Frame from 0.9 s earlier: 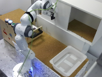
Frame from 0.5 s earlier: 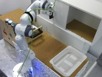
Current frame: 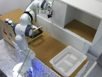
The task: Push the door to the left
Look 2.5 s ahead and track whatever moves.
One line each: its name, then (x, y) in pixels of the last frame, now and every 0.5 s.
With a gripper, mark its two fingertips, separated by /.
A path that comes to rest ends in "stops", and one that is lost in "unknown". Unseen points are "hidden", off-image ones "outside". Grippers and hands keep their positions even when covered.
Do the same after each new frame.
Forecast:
gripper: (50, 11)/(48, 11) (49, 11)/(47, 11) (50, 11)/(46, 11) (51, 12)/(45, 12) (49, 14)/(44, 13) (48, 16)/(42, 15)

